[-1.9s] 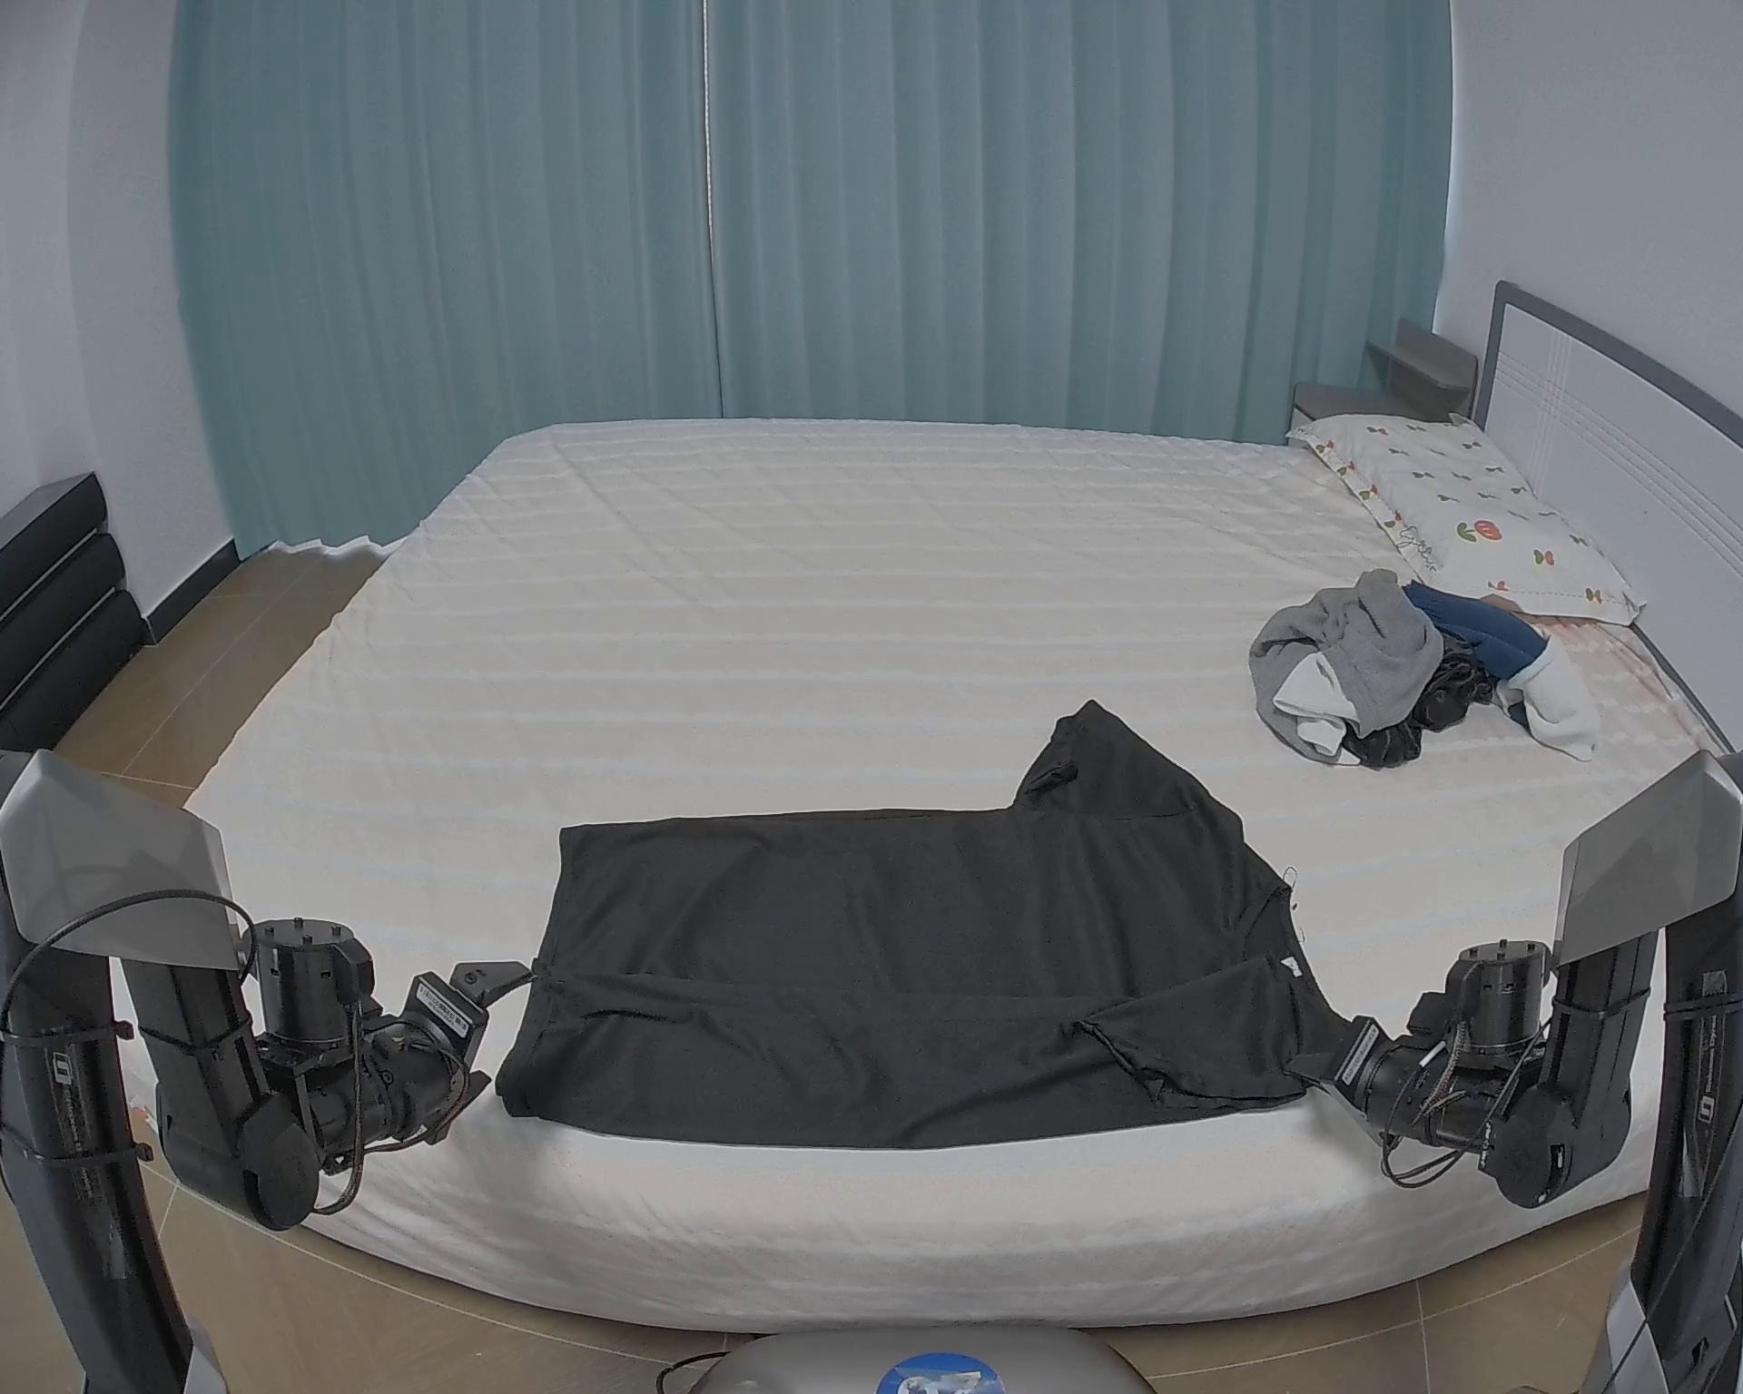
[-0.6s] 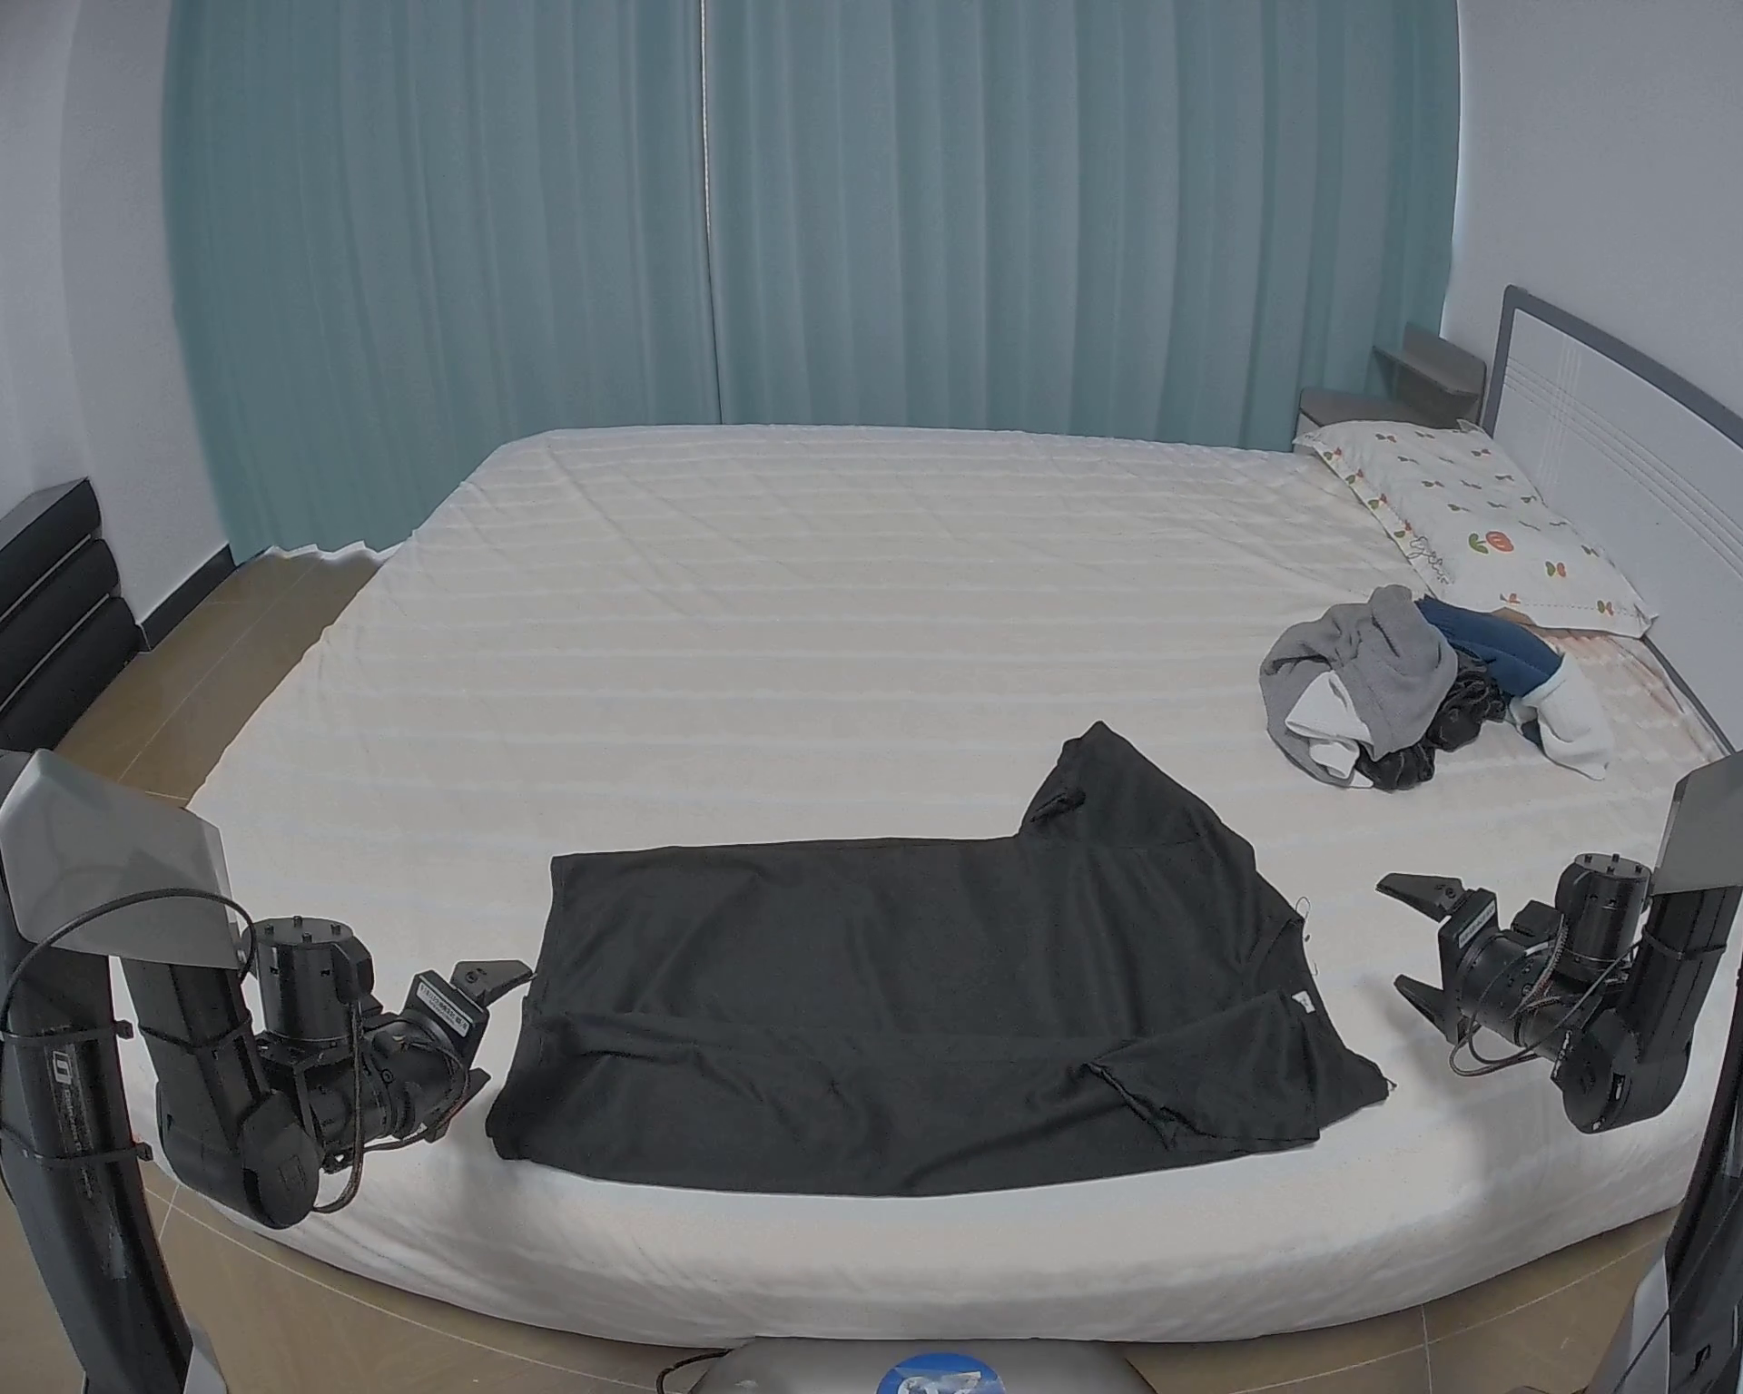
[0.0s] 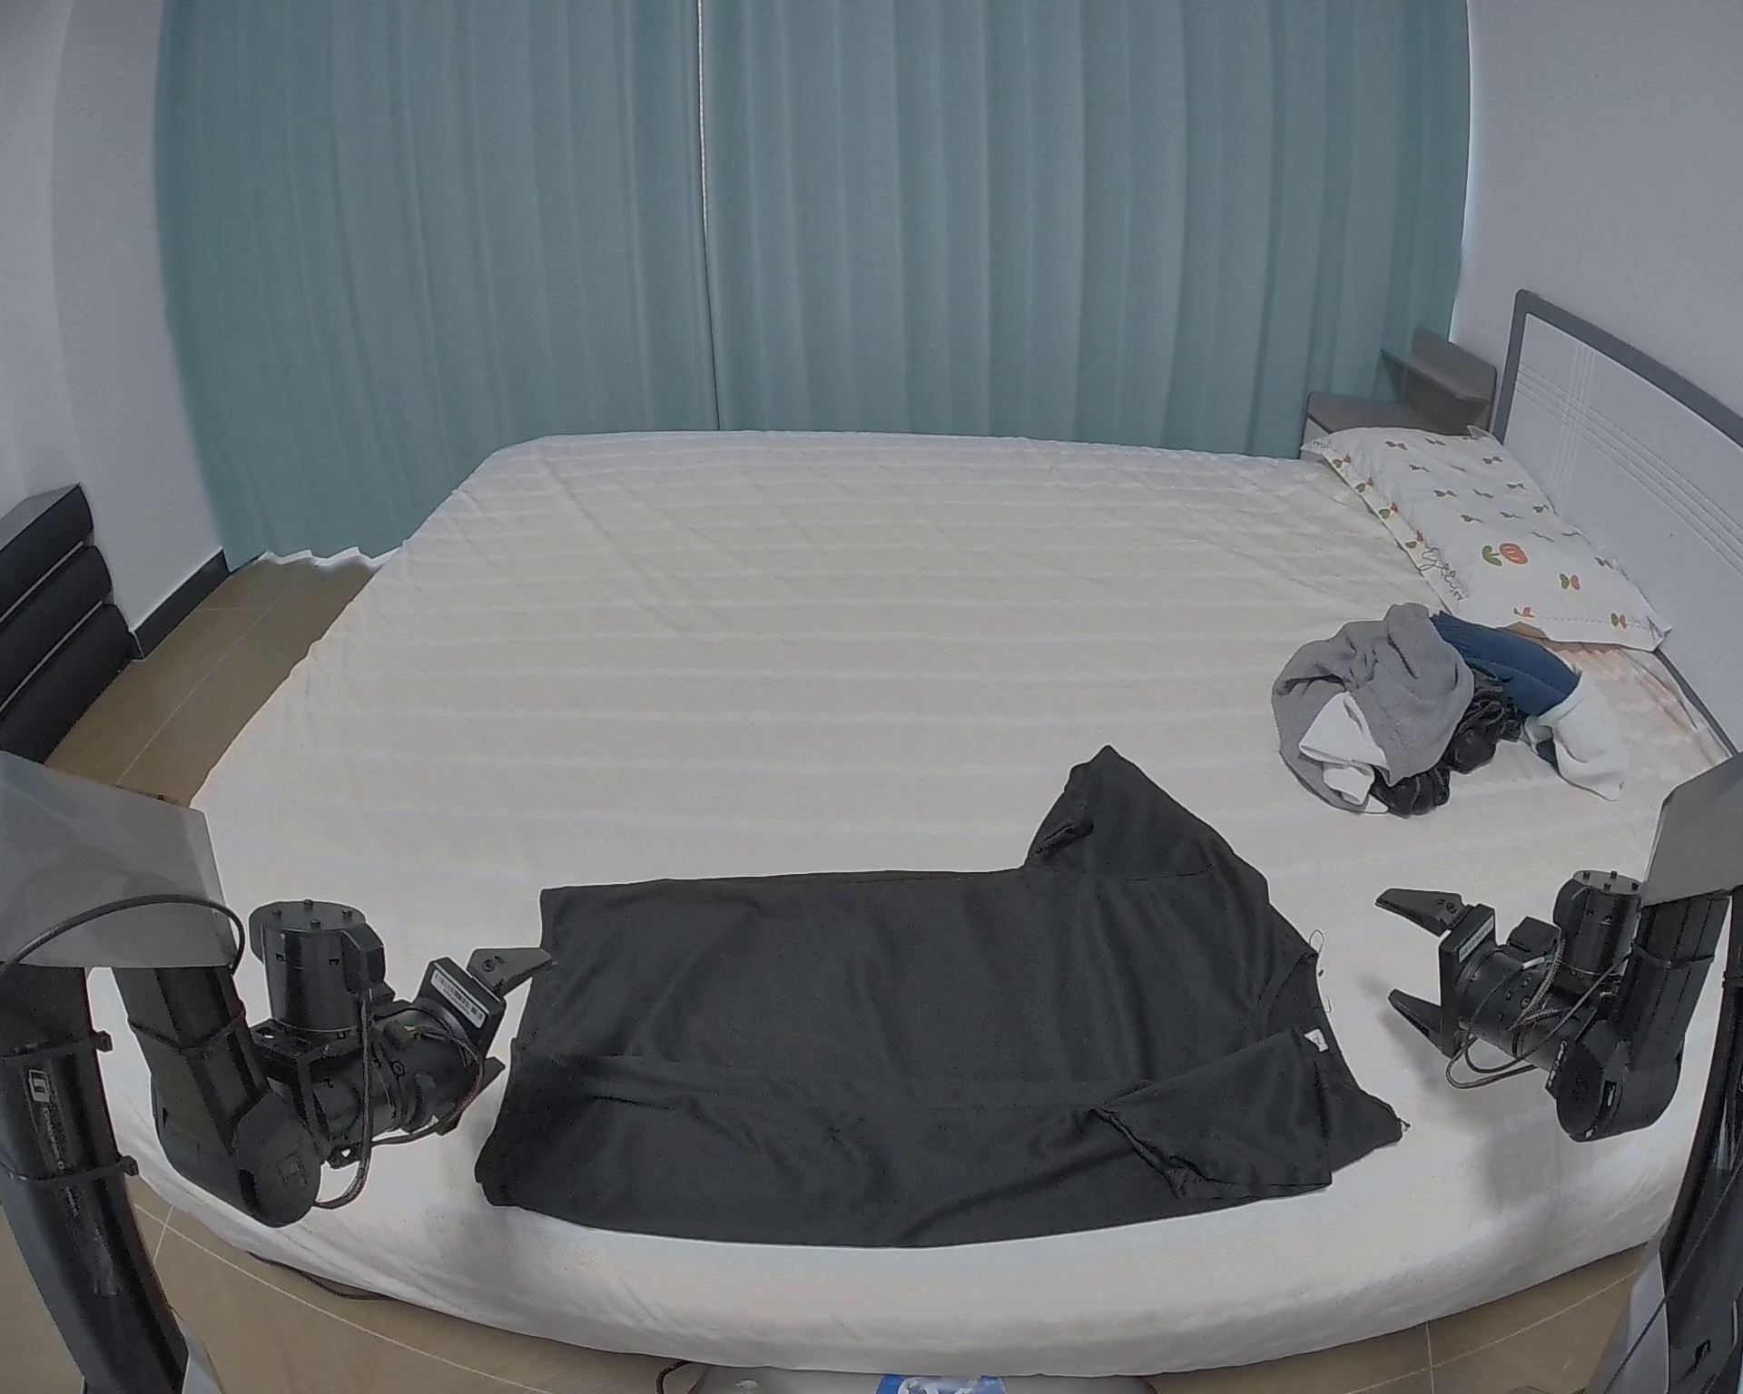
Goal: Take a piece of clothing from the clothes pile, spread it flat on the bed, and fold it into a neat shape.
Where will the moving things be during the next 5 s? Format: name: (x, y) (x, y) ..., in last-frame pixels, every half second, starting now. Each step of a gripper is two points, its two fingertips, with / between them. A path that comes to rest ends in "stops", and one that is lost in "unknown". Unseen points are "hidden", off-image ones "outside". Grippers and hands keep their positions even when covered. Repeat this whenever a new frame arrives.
robot's left gripper: (498, 1057)/(544, 957) (501, 1044)/(572, 963) (505, 1046)/(579, 974) (525, 1026)/(530, 1022) (509, 1032)/(513, 1028) (500, 1021)/(519, 998) (510, 1045)/(577, 965) (541, 1028)/(548, 1021) (521, 1030)/(525, 1026) stops
robot's right gripper: (1390, 889)/(1399, 983) (1380, 903)/(1393, 995) (1372, 914)/(1388, 1003) stops

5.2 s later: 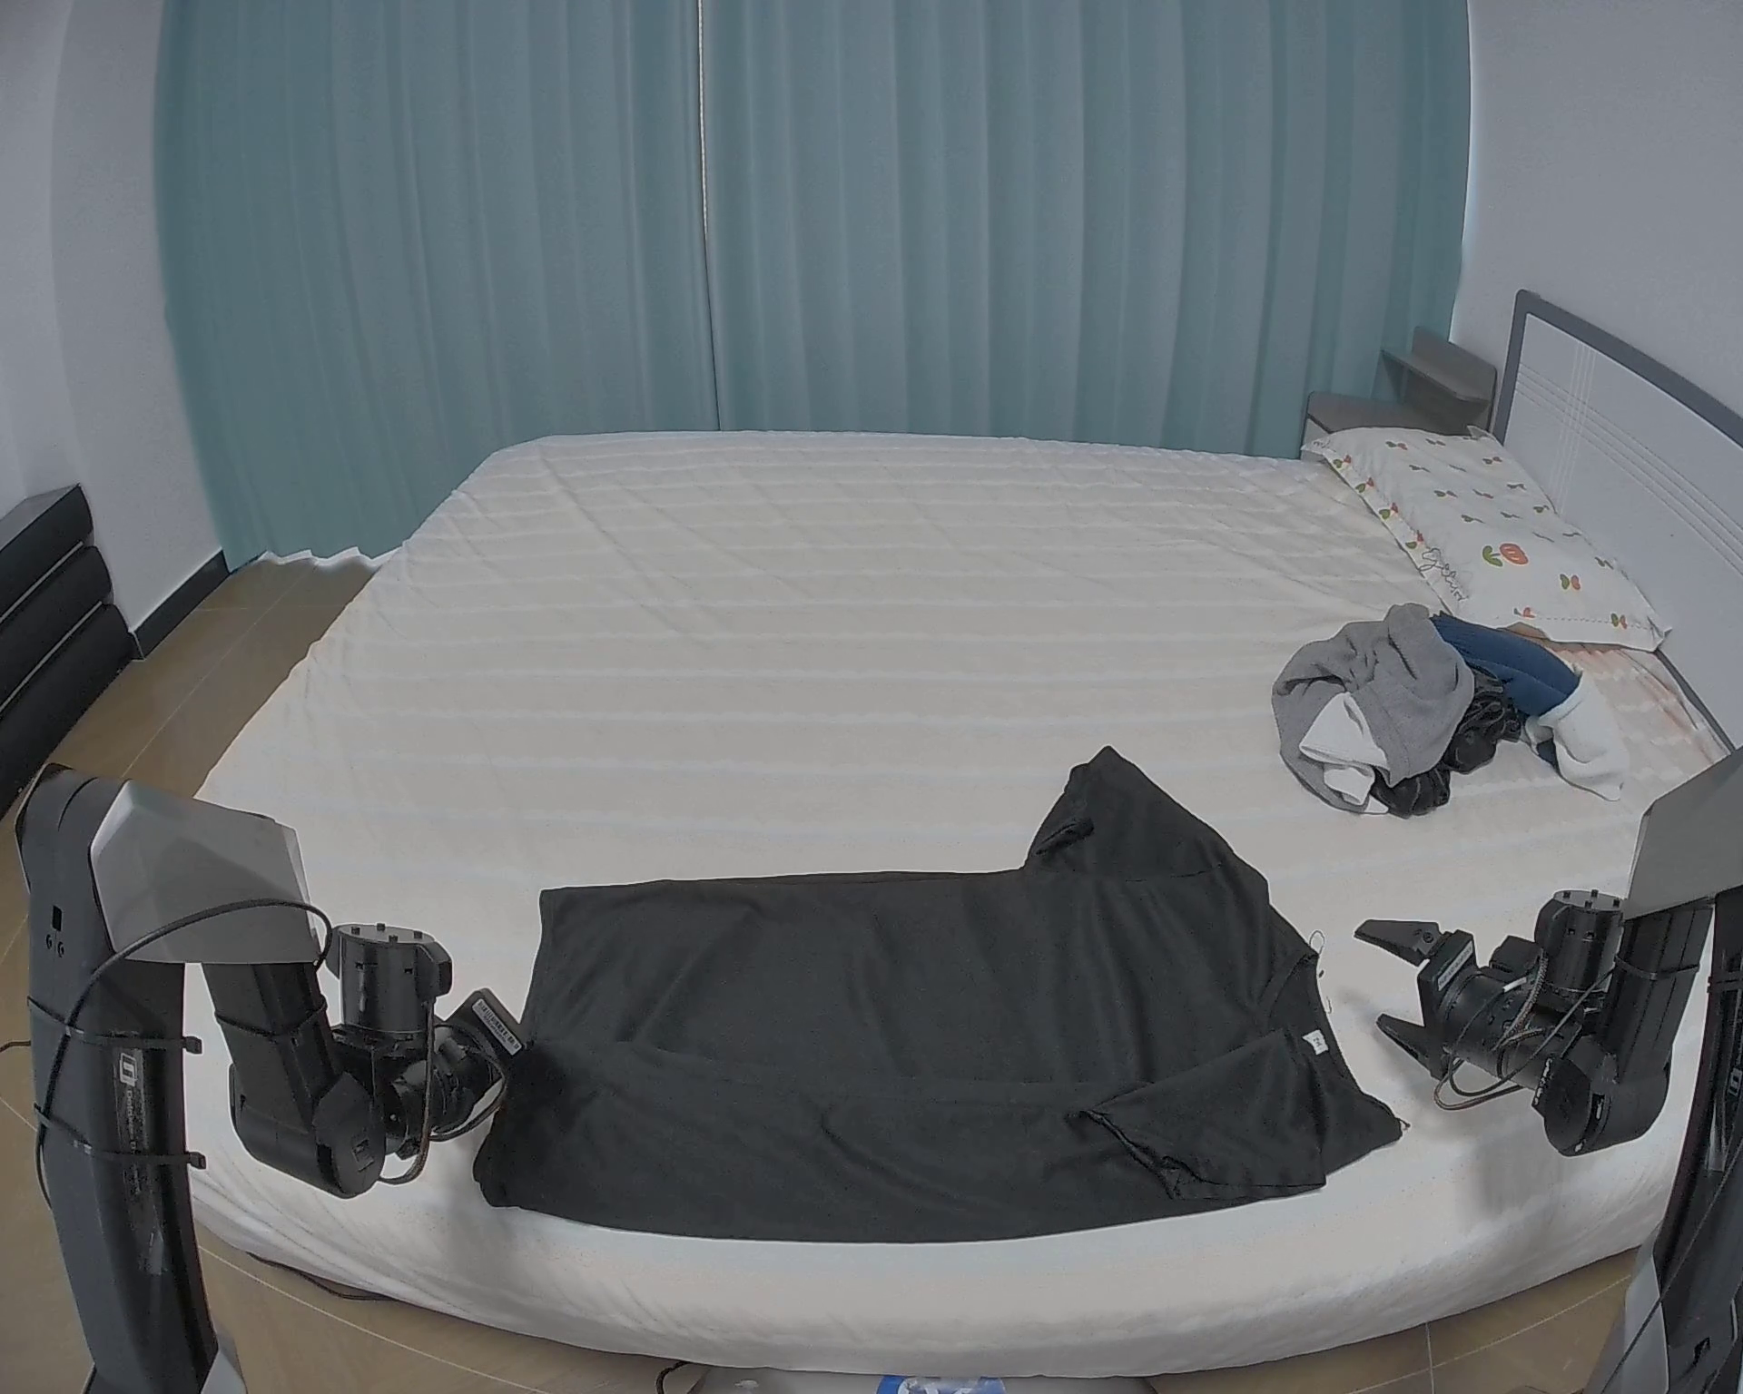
black T-shirt: (942, 1035) (942, 1035) (942, 1035) (942, 1035) (942, 1033) (942, 1031) (940, 1030) (922, 1033) (889, 1039) stops
robot's left gripper: (504, 1038)/(510, 1032) (466, 1069)/(529, 987) (462, 1064)/(523, 980) (463, 1063)/(524, 979) (463, 1063)/(524, 979) (462, 1062)/(520, 976) (463, 1053)/(516, 961) (464, 1047)/(516, 955) (464, 1043)/(516, 951) (449, 1026)/(493, 927) (447, 1017)/(490, 917)
robot's right gripper: (1368, 920)/(1387, 1008) (1355, 931)/(1382, 1011) (1282, 989)/(1331, 1043) (1301, 1035)/(1304, 1038) (1315, 1027)/(1318, 1030) (1313, 963)/(1343, 1042) (1361, 908)/(1377, 998) stops

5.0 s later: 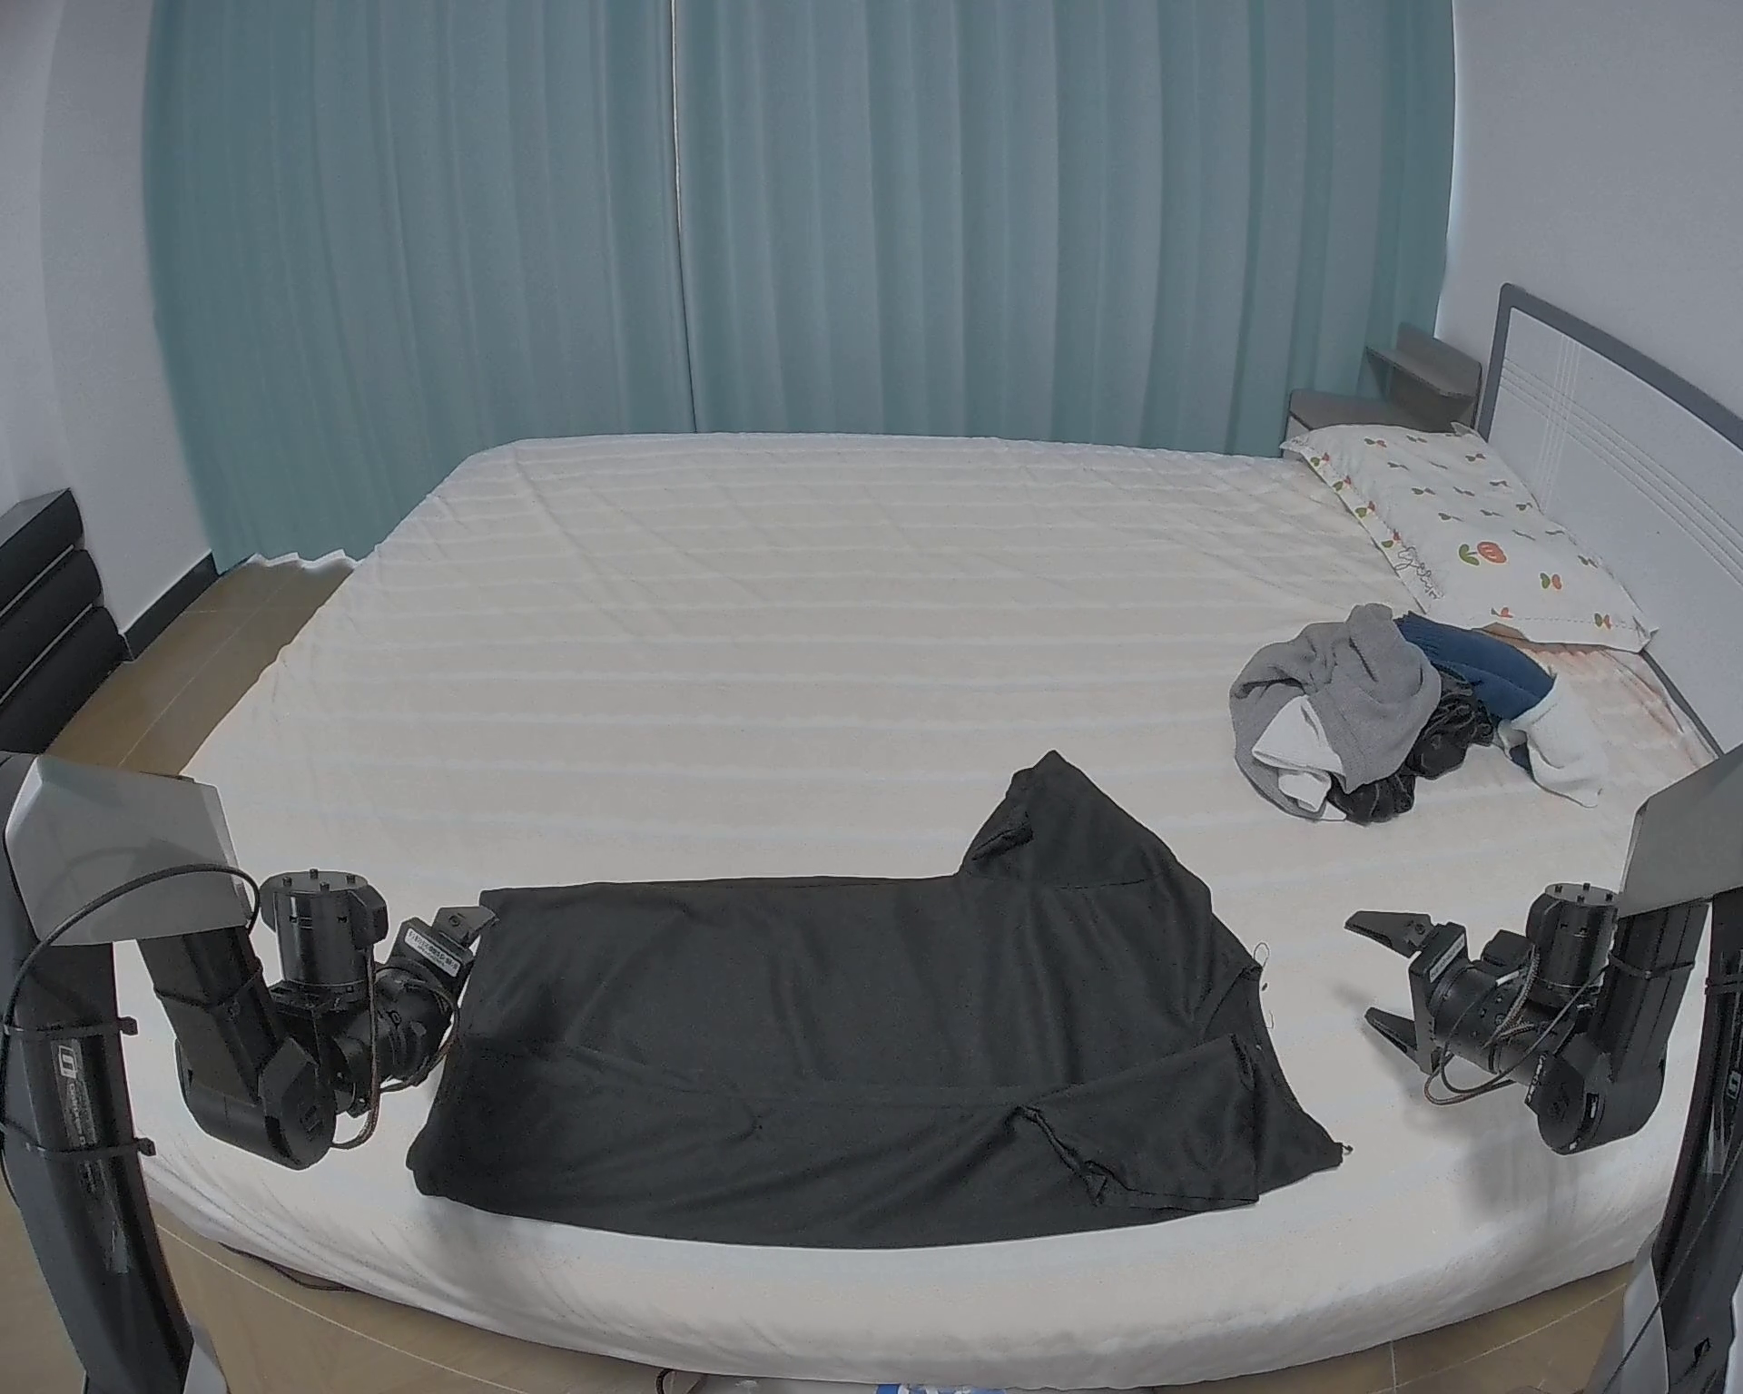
robot's left gripper: (447, 1017)/(490, 917) (449, 1018)/(493, 918) (459, 976)/(510, 882) (479, 899)/(550, 825) (500, 924)/(574, 862) (528, 885)/(532, 881) (521, 893)/(525, 888) (514, 910)/(518, 905) (508, 915)/(512, 911) (509, 910)/(513, 905) (502, 888)/(506, 883)
robot's right gripper: (1358, 912)/(1375, 1002) (1356, 912)/(1373, 1002) (1357, 912)/(1374, 1001) (1356, 913)/(1373, 1003) (1346, 920)/(1367, 1007) (1343, 916)/(1365, 1002) (1283, 850)/(1330, 920) (1162, 806)/(1237, 855) (1134, 794)/(1213, 836) (1173, 830)/(1177, 832) (1205, 806)/(1209, 809)

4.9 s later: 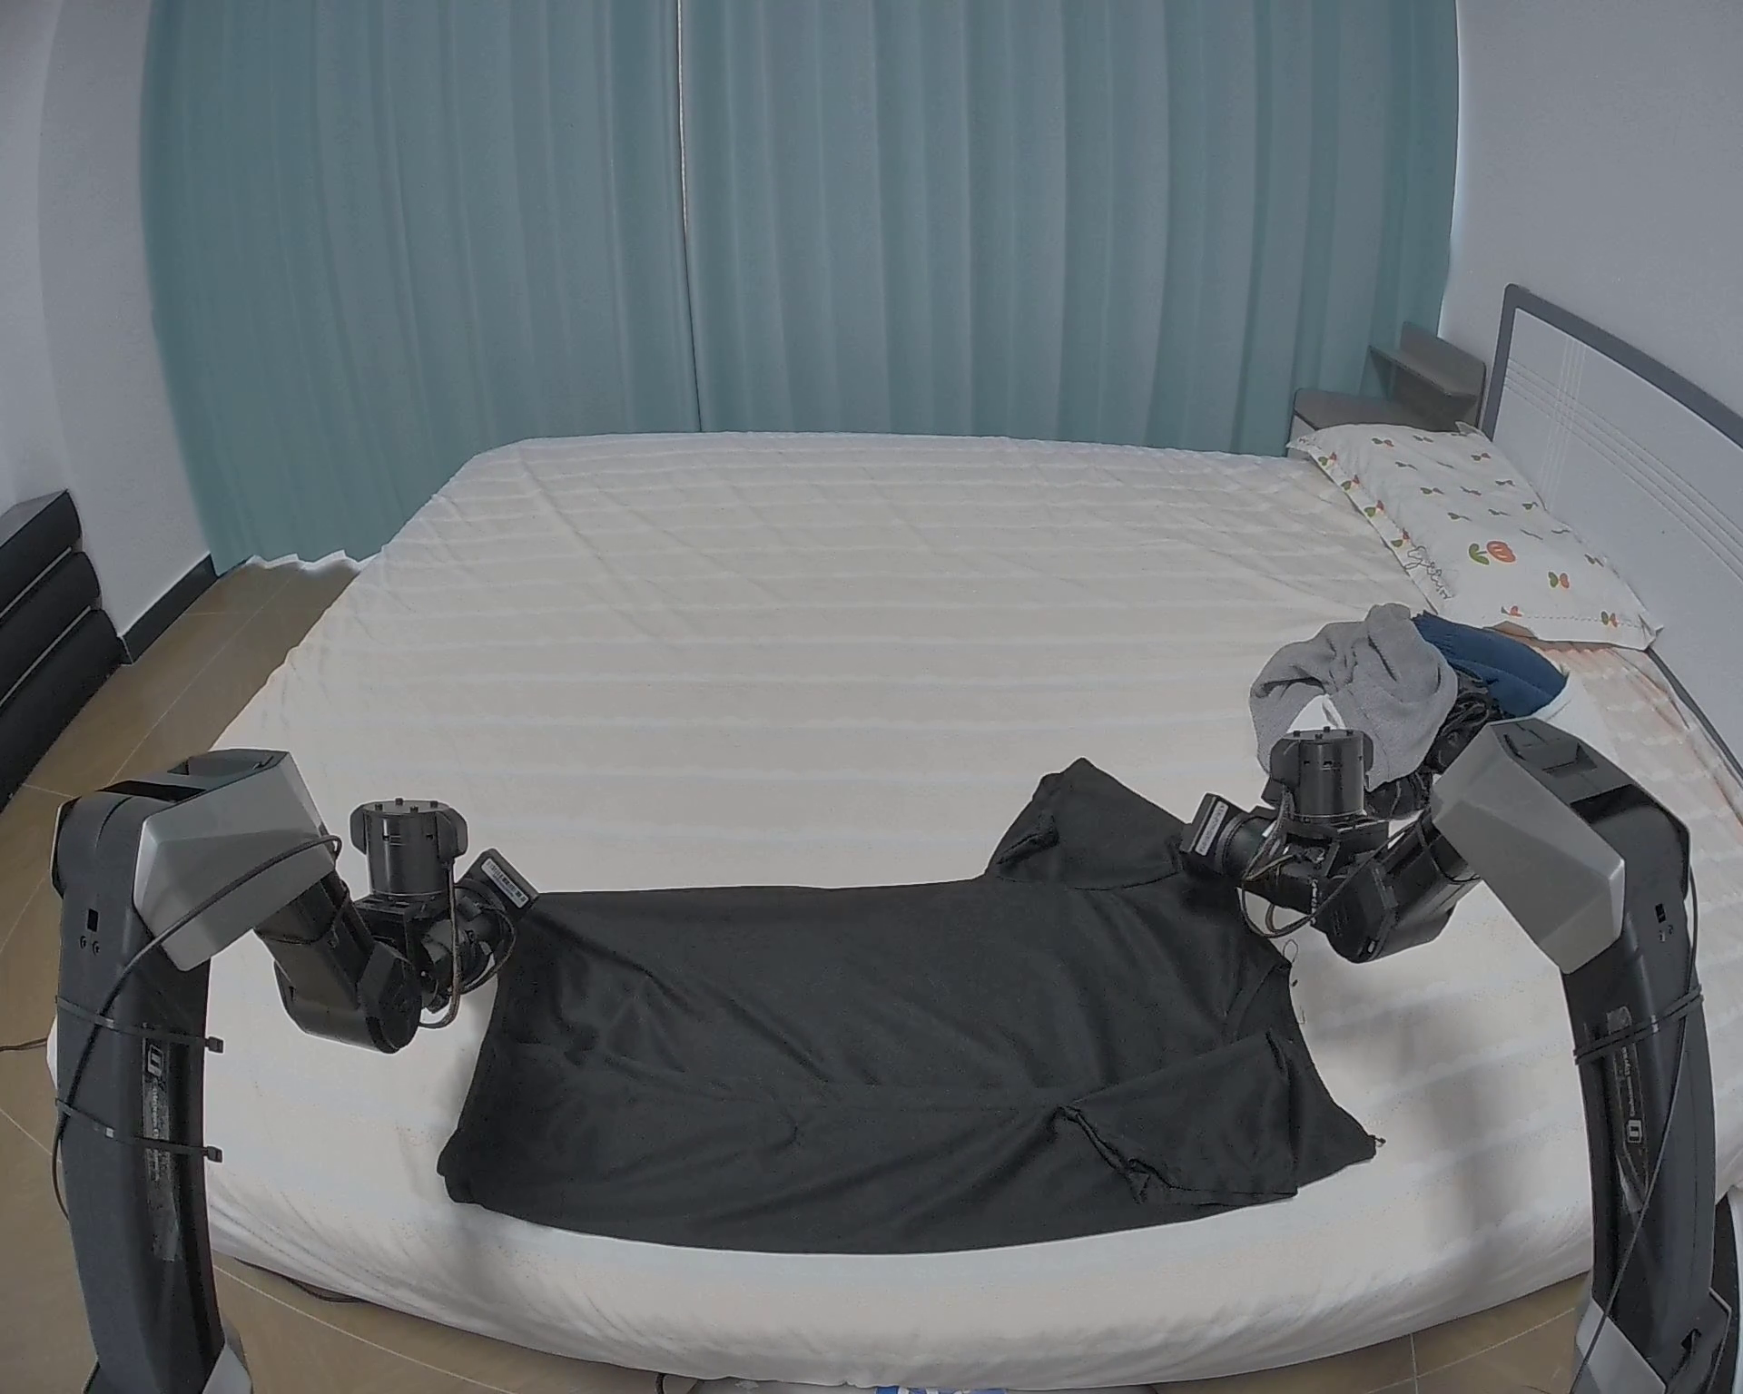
black T-shirt: (910, 1045) (901, 1035) (898, 1039) (899, 1032) (901, 1045) (901, 1077) (901, 1095) stops
robot's left gripper: (505, 895)/(509, 890) (486, 859)/(490, 855) (481, 859)/(485, 854) (487, 855)/(492, 851) (491, 860)/(495, 856) (485, 909)/(491, 906) (486, 1014)/(492, 1014) (455, 1035)/(526, 1038) (418, 984)/(518, 977) (474, 1018)/(568, 986) (455, 1045)/(556, 1006)
robot's right gripper: (1194, 821)/(1198, 824) (1243, 769)/(1246, 772) (1270, 802)/(1273, 805) (1280, 786)/(1283, 790) (1275, 795)/(1278, 798) (1293, 871)/(1296, 875) (1306, 999)/(1310, 1001) (1282, 1010)/(1332, 1039) (1299, 933)/(1345, 995) (1290, 948)/(1332, 1015) (1289, 952)/(1330, 1016)

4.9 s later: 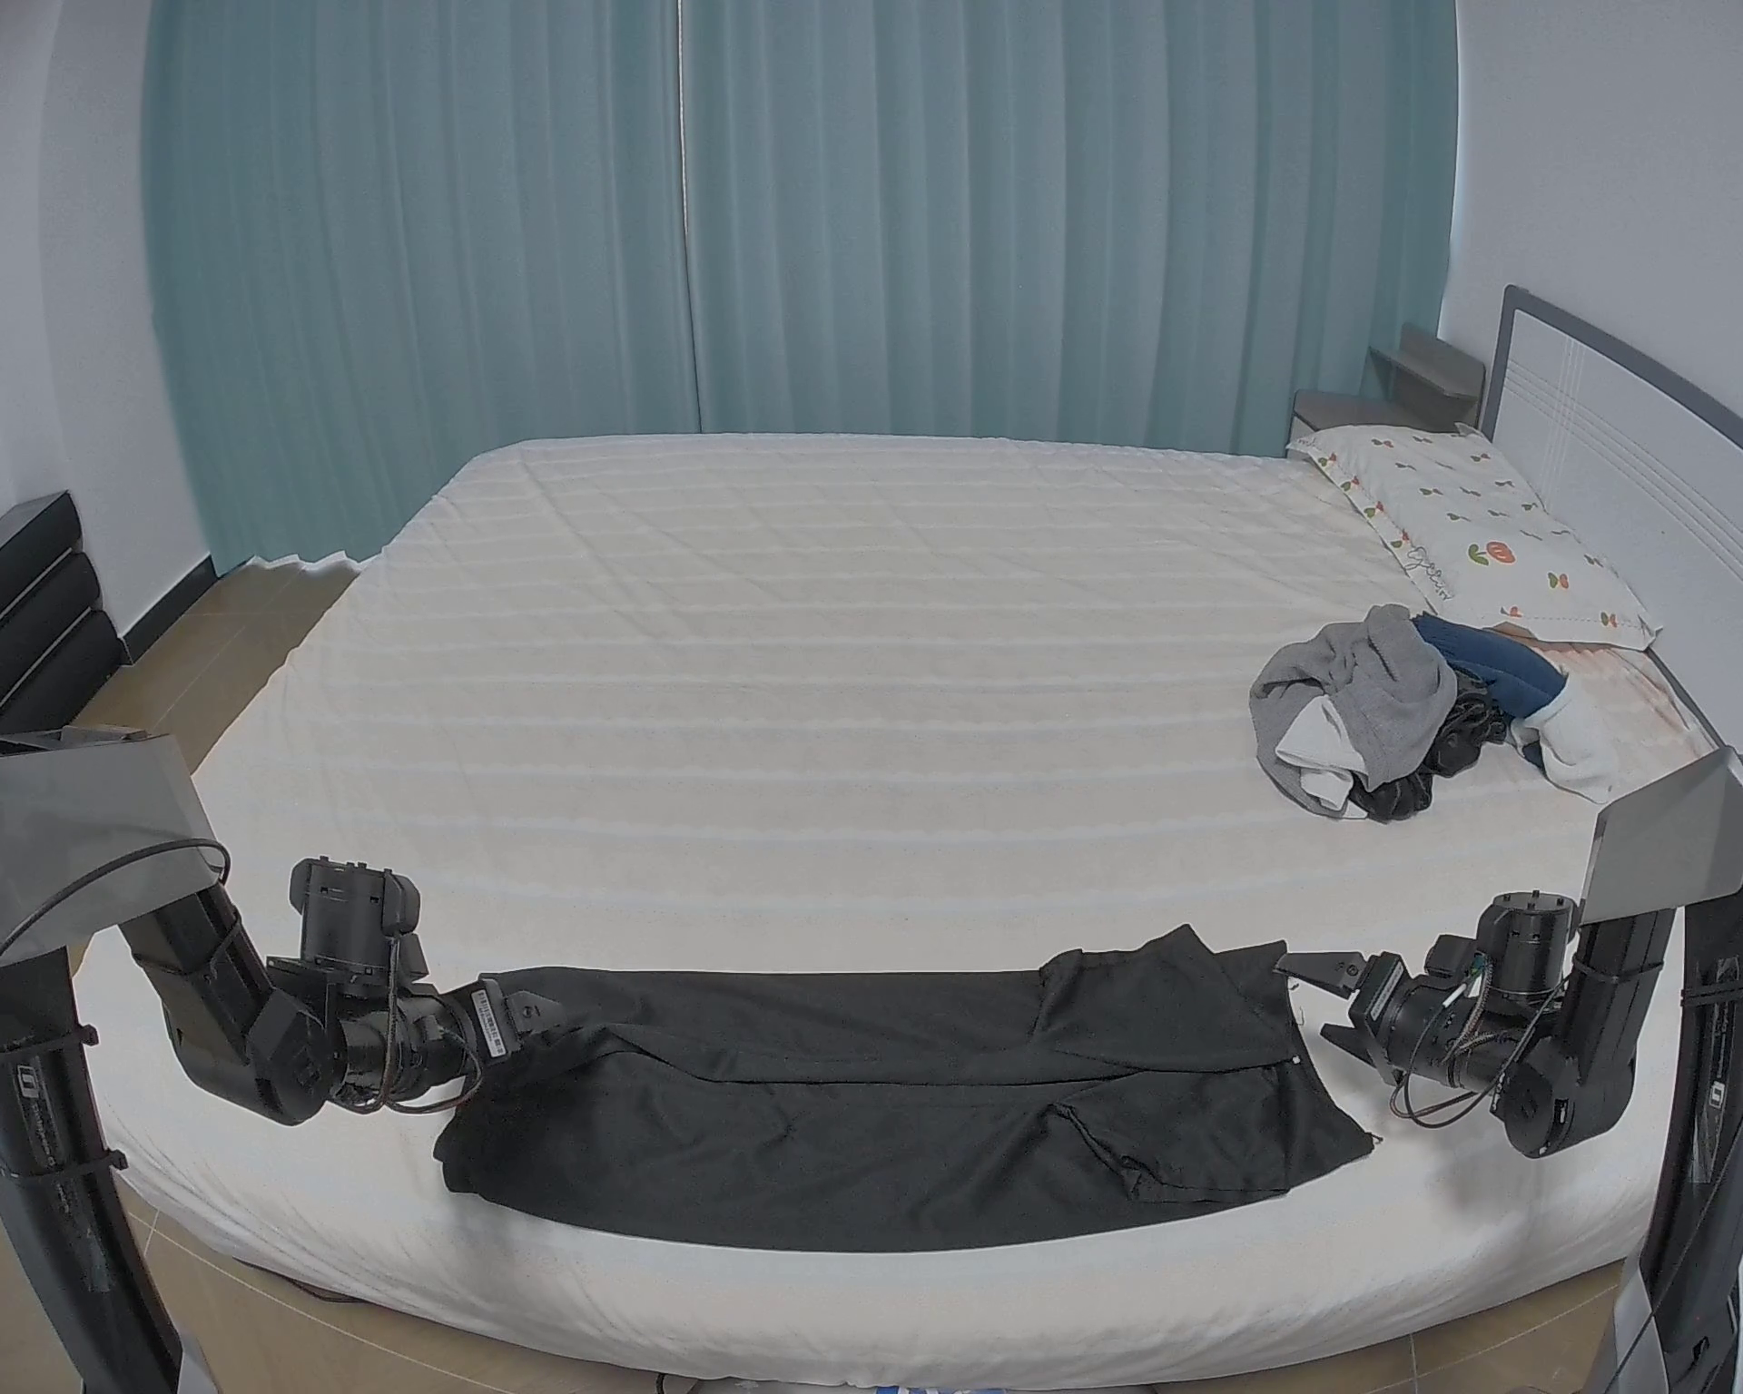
black T-shirt: (901, 1097) (901, 1097) (901, 1068) (901, 1049) stops
robot's left gripper: (456, 1048)/(558, 1013) (452, 1074)/(548, 1019) (490, 1060)/(568, 981) (496, 1025)/(564, 938) (504, 984)/(511, 974) (478, 978)/(481, 973) (479, 983)/(483, 978) (480, 978)/(484, 973) (480, 978)/(484, 973) (481, 971)/(484, 966) (463, 851)/(466, 846)
robot's right gripper: (1289, 952)/(1330, 1018) (1285, 967)/(1327, 1030) (1285, 969)/(1326, 1032) (1285, 969)/(1326, 1032) (1300, 948)/(1344, 1013) (1263, 959)/(1308, 1035) (1215, 946)/(1267, 1030) (1190, 913)/(1244, 1001) (1196, 911)/(1244, 990) (1238, 941)/(1241, 946) (1258, 784)/(1260, 789)

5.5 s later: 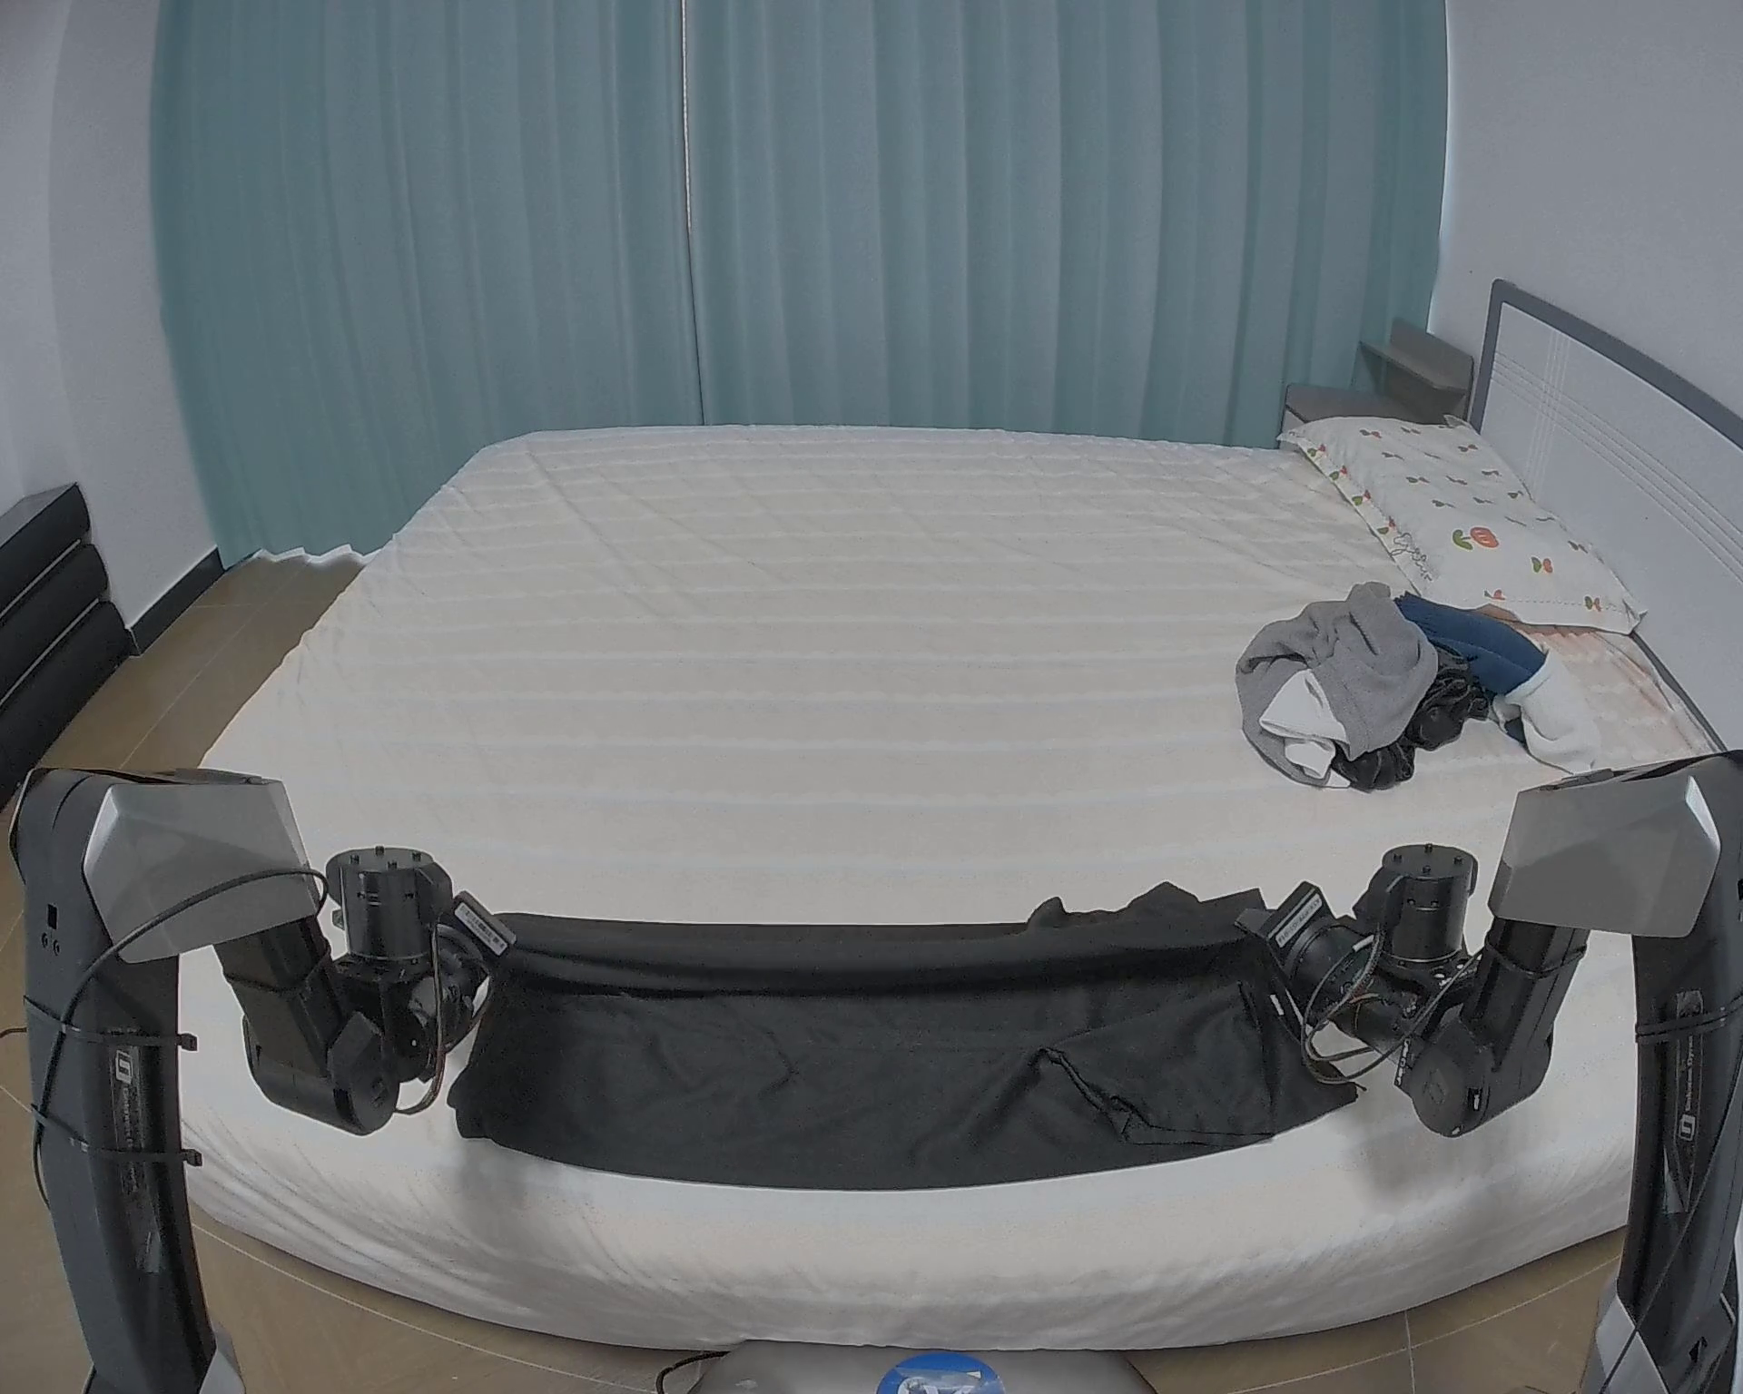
robot's left gripper: (470, 932)/(474, 927) (481, 1013)/(486, 1010) (473, 1032)/(494, 1017) (437, 1037)/(520, 973) (448, 1027)/(520, 953) (453, 1041)/(524, 967) stops
robot's right gripper: (1254, 904)/(1256, 908) (1258, 972)/(1261, 976) (1254, 984)/(1262, 993) (1274, 884)/(1323, 962) (1231, 868)/(1284, 941) (1220, 886)/(1276, 949) (1198, 890)/(1256, 950) (1199, 908)/(1259, 964) (1224, 953)/(1239, 965) (1251, 968)/(1254, 971) (1256, 990)/(1261, 994)

